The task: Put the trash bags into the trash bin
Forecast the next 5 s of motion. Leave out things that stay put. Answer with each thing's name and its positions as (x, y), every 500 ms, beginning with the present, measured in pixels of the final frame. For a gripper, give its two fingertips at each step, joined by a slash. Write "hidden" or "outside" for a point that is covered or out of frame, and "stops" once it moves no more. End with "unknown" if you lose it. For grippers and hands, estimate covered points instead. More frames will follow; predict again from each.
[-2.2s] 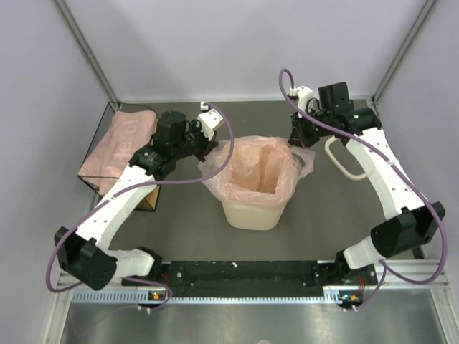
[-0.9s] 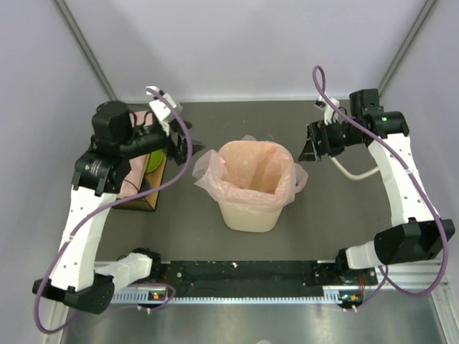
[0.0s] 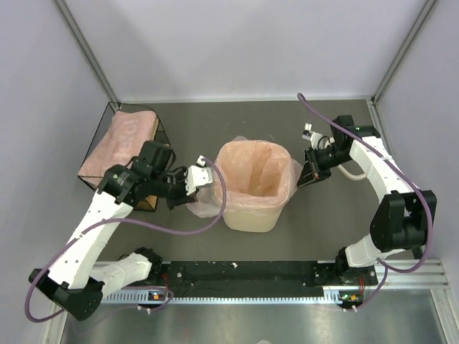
cream trash bin: (253, 186) (253, 186) (253, 186) (253, 186) (253, 186) (253, 186) (253, 186) (253, 186) (253, 186) (253, 184) (252, 171)
robot's left gripper: (197, 200)/(197, 200) (206, 207)/(206, 207) (199, 191)/(201, 209) (200, 175)/(206, 201) (210, 192)/(211, 196) (207, 203)/(207, 203) (202, 206)/(202, 206) (194, 189)/(198, 207) (198, 195)/(205, 212) (221, 203)/(226, 220) (220, 191)/(230, 206)
robot's right gripper: (298, 185)/(298, 185) (297, 190)/(297, 190) (306, 189)/(317, 190) (297, 169)/(306, 169) (290, 186)/(290, 186) (293, 196)/(293, 196) (301, 199)/(301, 199) (302, 186)/(314, 185) (297, 200)/(307, 188) (287, 224)/(294, 203) (281, 194)/(296, 178)

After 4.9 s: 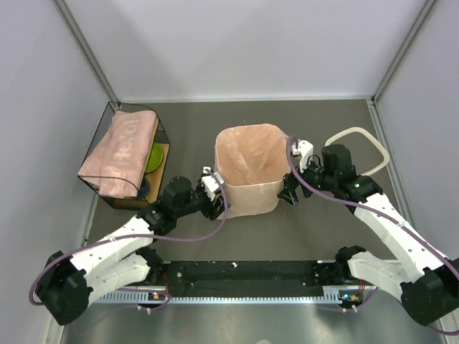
robot's left gripper: (221, 192)/(230, 205) (195, 176)/(211, 197) (191, 147)/(203, 155) (187, 148)/(200, 156) (186, 147)/(200, 154) (185, 147)/(199, 154) (186, 146)/(200, 153) (188, 144)/(201, 152) (189, 127)/(203, 141) (246, 135)/(251, 158) (236, 170)/(242, 183)
robot's right gripper: (279, 194)/(294, 178) (303, 171)/(320, 149) (249, 146)/(249, 146) (264, 186)/(264, 186) (260, 194)/(260, 194) (258, 206)/(258, 206) (253, 195)/(253, 195) (250, 189)/(250, 189) (244, 166)/(247, 162) (277, 115)/(295, 111) (280, 115)/(299, 115)

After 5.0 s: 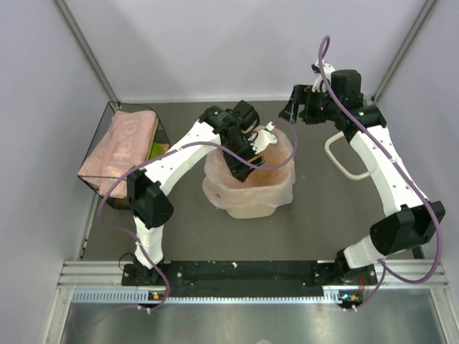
pink trash bag: (249, 168) (250, 166) (250, 166) (245, 169) (245, 168) (245, 161) (245, 157) stops
cream trash bin: (250, 173) (251, 172) (250, 171) (245, 173) (245, 172) (245, 168) (245, 163) stops
robot's left gripper: (237, 168)/(243, 181) (230, 183)/(235, 192) (226, 191)/(232, 201) (221, 196)/(226, 208) (220, 192)/(225, 205) (221, 181)/(227, 195) (226, 170)/(232, 184) (244, 139)/(253, 156) (220, 122)/(231, 138) (201, 122)/(215, 136) (190, 135)/(201, 143)
robot's right gripper: (281, 115)/(299, 114) (279, 117)/(298, 116) (277, 120)/(296, 118) (267, 130)/(282, 126) (263, 135)/(263, 135) (268, 132)/(268, 132) (271, 131)/(271, 131) (273, 130)/(273, 130) (267, 133)/(274, 127) (278, 114)/(298, 104) (312, 150)/(328, 139)

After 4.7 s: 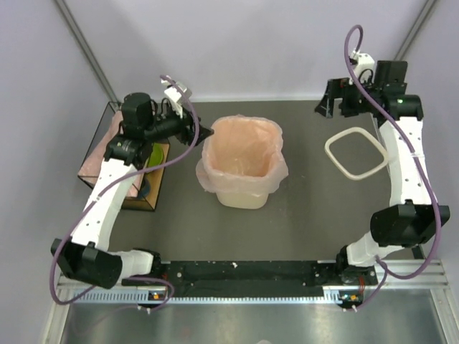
robot's left gripper: (200, 119)/(213, 130) (190, 138)/(200, 146) (202, 165)/(209, 173) (210, 172)/(217, 179) (204, 172)/(213, 181) (205, 169)/(212, 182) (205, 165)/(212, 179) (204, 163)/(212, 177) (191, 152)/(204, 165) (184, 132)/(199, 142) (185, 134)/(200, 144)
robot's right gripper: (315, 110)/(337, 106) (296, 172)/(306, 156) (277, 170)/(283, 160) (279, 170)/(283, 162) (301, 175)/(309, 165) (287, 161)/(291, 152) (287, 160)/(287, 159) (285, 171)/(287, 167) (325, 165)/(340, 152) (342, 171)/(353, 163) (337, 171)/(344, 166)

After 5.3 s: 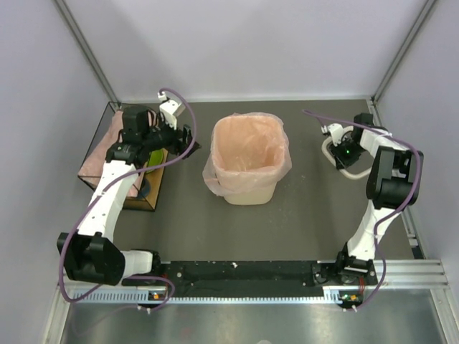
cream bin rim ring: (354, 153) (356, 146) (289, 117) (252, 130) (248, 138) (248, 144) (249, 146) (253, 148) stops
robot's left gripper: (186, 135)/(201, 145) (189, 135)/(202, 146) (189, 136)/(203, 146) (179, 141)/(196, 150) (178, 144)/(195, 153) (177, 145)/(194, 154) (184, 131)/(197, 141) (207, 137)/(216, 149) (198, 135)/(208, 149) (196, 133)/(207, 146) (196, 129)/(210, 143)
robot's right gripper: (338, 168)/(340, 167) (345, 158)/(347, 156) (295, 115)/(296, 113) (261, 157)/(261, 155) (256, 165)/(256, 163) (256, 177)/(254, 160) (262, 155)/(266, 130) (287, 131)/(297, 120) (277, 116)/(282, 112) (272, 123)/(274, 122) (270, 126)/(277, 120)

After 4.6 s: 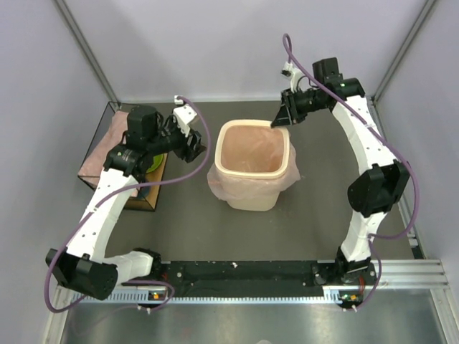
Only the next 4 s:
robot's left gripper: (196, 133)/(207, 147) (197, 120)/(210, 134) (227, 125)/(234, 130) (230, 140)/(236, 145) (234, 146)/(238, 155) (235, 161)/(239, 168) (240, 125)/(248, 130) (232, 130)/(241, 137) (175, 84)/(198, 92)
robot's right gripper: (271, 126)/(273, 125) (272, 123)/(278, 116) (270, 141)/(273, 139) (271, 146)/(274, 144) (264, 157)/(264, 151) (265, 167)/(265, 164) (265, 135)/(267, 132) (260, 125)/(262, 119) (303, 101)/(324, 96)

